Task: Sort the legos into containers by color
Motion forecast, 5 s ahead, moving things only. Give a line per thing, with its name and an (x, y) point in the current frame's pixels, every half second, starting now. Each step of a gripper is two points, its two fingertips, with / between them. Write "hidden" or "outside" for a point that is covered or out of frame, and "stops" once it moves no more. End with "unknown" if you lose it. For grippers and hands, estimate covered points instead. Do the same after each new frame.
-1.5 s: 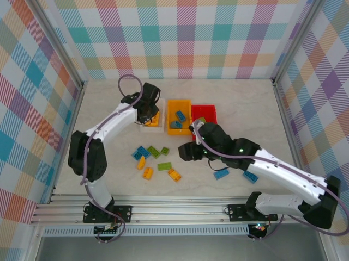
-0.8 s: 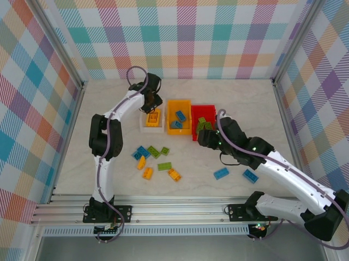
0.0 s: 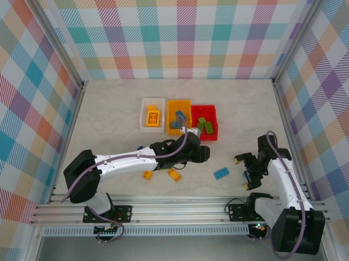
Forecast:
long blue lego brick: (250, 176) (251, 169) (251, 162) (238, 150) (206, 131) (178, 114) stops
orange lego brick: (174, 175) (174, 175) (174, 175) (174, 175) (174, 175) (174, 175) (174, 175) (174, 175) (174, 175) (174, 171) (164, 140)
robot's left gripper: (195, 149)/(206, 150) (198, 148)/(210, 150) (200, 147)/(211, 149) (160, 128)/(173, 126) (133, 131)/(145, 125) (136, 134)/(148, 128) (137, 144)/(147, 140) (149, 163)/(160, 158) (165, 179)/(176, 171) (171, 175)/(175, 171) (149, 117)/(154, 114)
robot's right gripper: (236, 164)/(244, 183) (243, 162)/(245, 181) (250, 169)/(250, 176) (218, 130)/(222, 133) (172, 111)/(177, 112) (173, 112)/(183, 114) (172, 100)/(182, 102) (187, 153)/(198, 149) (197, 179)/(208, 172) (194, 178)/(205, 171) (177, 162)/(190, 156)

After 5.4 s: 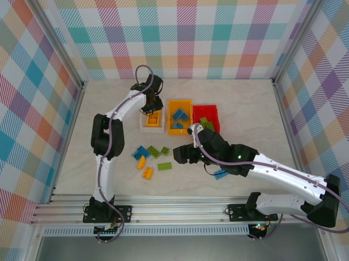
small green lego brick: (165, 151) (165, 151) (165, 151) hidden hidden (204, 119) stops
robot's left gripper: (151, 110)/(156, 108) (146, 102)/(156, 99) (139, 130)/(149, 126) (117, 152)/(126, 147) (120, 153)/(129, 148) (142, 145)/(151, 141) (169, 142)/(180, 140) (164, 145)/(175, 143) (138, 166)/(152, 161) (137, 171)/(153, 173) (146, 172)/(154, 174)
robot's right gripper: (174, 151)/(188, 147) (179, 152)/(192, 149) (166, 159)/(179, 152) (162, 156)/(172, 148) (163, 153)/(169, 149) (193, 123)/(199, 122) (201, 114)/(209, 115) (201, 109)/(211, 110) (172, 172)/(184, 163) (172, 178)/(184, 170) (172, 178)/(184, 170)

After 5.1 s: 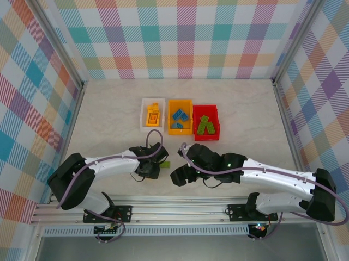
light blue lego brick: hidden (221, 173) (221, 173) (221, 173) (221, 173) (221, 173) (211, 162) (179, 123) (182, 123) (185, 123) (186, 123)
robot's left gripper: (147, 172)/(153, 173) (149, 124)/(156, 123) (146, 109)/(152, 108) (145, 105)/(156, 104) (168, 119)/(180, 120) (172, 158)/(183, 161) (162, 150)/(173, 152) (146, 139)/(159, 139) (143, 142)/(155, 141) (138, 148)/(148, 146) (133, 166)/(145, 164)
robot's right gripper: (172, 177)/(185, 170) (177, 149)/(190, 144) (175, 136)/(189, 133) (180, 138)/(193, 136) (218, 158)/(232, 168) (215, 166)/(224, 176) (212, 163)/(215, 166) (178, 119)/(182, 120) (175, 118)/(186, 118) (175, 129)/(187, 127) (165, 179)/(177, 172)

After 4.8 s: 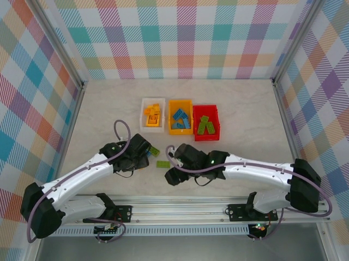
curved orange lego brick: (142, 162) hidden hidden hidden hidden (150, 109) stops
robot's left gripper: (131, 163)/(143, 160) (136, 166)/(146, 165) (140, 161)/(144, 161) (152, 123)/(156, 122) (154, 115)/(160, 115) (146, 107)/(156, 106) (120, 136)/(130, 131) (117, 145)/(127, 140) (125, 143)/(134, 138) (164, 140)/(174, 138) (164, 139)/(174, 137)
robot's right gripper: (168, 176)/(180, 168) (163, 177)/(175, 170) (164, 175)/(176, 169) (171, 146)/(184, 144) (170, 145)/(183, 143) (165, 154)/(178, 150) (152, 158)/(163, 149) (153, 154)/(159, 149) (168, 149)/(173, 145) (206, 133)/(212, 133) (201, 128)/(211, 129)

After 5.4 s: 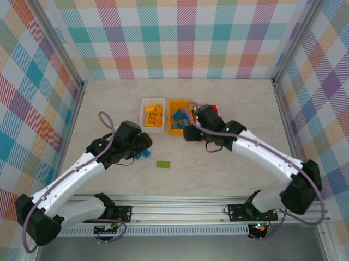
small blue lego brick: (136, 155) (136, 155) (136, 155) (138, 155) (139, 155) (137, 157) (142, 144) (158, 128) (176, 118) stops
long blue lego brick: (143, 152) (143, 152) (143, 152) (147, 153) (149, 154) (151, 153) stops
robot's left gripper: (136, 148)/(148, 141) (124, 164)/(132, 150) (126, 160)/(132, 148) (134, 157)/(140, 149) (136, 160)/(142, 151) (134, 161)/(140, 153) (135, 159)/(139, 154) (158, 121)/(163, 119) (174, 120)/(182, 117) (166, 114)/(178, 110) (108, 151)/(118, 142)
robot's right gripper: (187, 132)/(199, 130) (167, 168)/(178, 160) (164, 170)/(175, 162) (165, 170)/(175, 162) (165, 169)/(175, 162) (161, 167)/(171, 159) (160, 166)/(170, 159) (185, 131)/(197, 130) (191, 130)/(203, 130) (178, 152)/(190, 146) (161, 169)/(170, 155)

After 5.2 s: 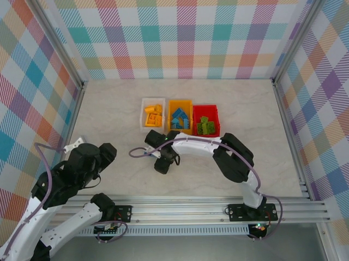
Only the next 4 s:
flat green lego brick: hidden hidden (165, 165) hidden (207, 124) stops
long blue lego brick: (151, 152) hidden hidden (151, 152) hidden hidden (151, 152) (152, 151) (161, 133)
robot's left gripper: (102, 157)/(113, 148) (99, 159)/(109, 150) (105, 157)/(115, 148) (154, 149)/(165, 144) (166, 147)/(177, 143) (147, 151)/(160, 143) (145, 158)/(153, 143) (150, 155)/(153, 146) (153, 140)/(157, 134)
robot's right gripper: (162, 169)/(168, 157) (161, 168)/(165, 159) (165, 165)/(168, 159) (200, 126)/(207, 123) (204, 122)/(213, 121) (193, 118)/(204, 116) (179, 163)/(189, 154) (174, 167)/(184, 158) (182, 153)/(193, 146)

